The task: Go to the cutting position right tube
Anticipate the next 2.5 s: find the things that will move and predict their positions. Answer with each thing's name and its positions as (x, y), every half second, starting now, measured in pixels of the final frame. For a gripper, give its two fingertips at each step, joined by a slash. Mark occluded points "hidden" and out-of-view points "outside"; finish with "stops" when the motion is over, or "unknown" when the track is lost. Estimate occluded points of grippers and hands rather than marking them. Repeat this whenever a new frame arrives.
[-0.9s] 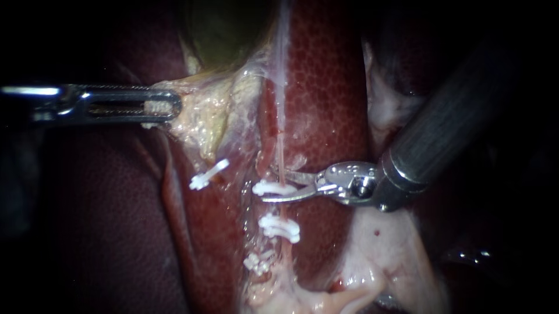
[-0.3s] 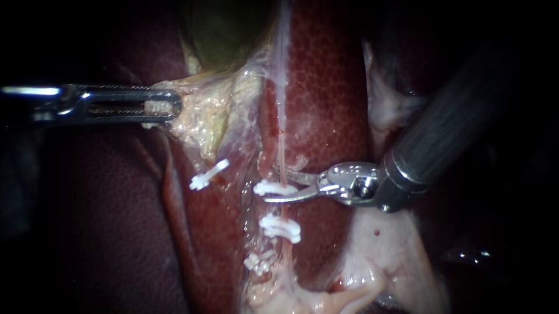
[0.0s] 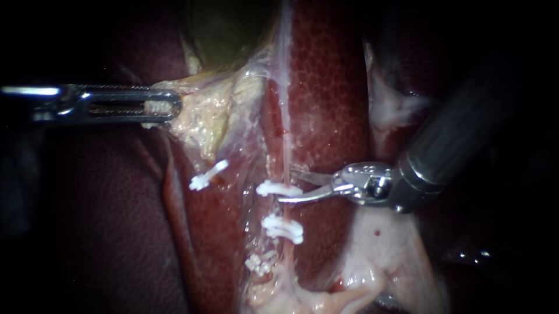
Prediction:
thin pink tube with white clips: (286, 193) (286, 193) (286, 193) (282, 194) (278, 194) (273, 194)
right gripper: (279, 200)/(287, 168) (299, 213)/(305, 181) (287, 235)/(293, 205) (275, 238)/(278, 209) (262, 242)/(263, 213) (248, 240)/(248, 211)

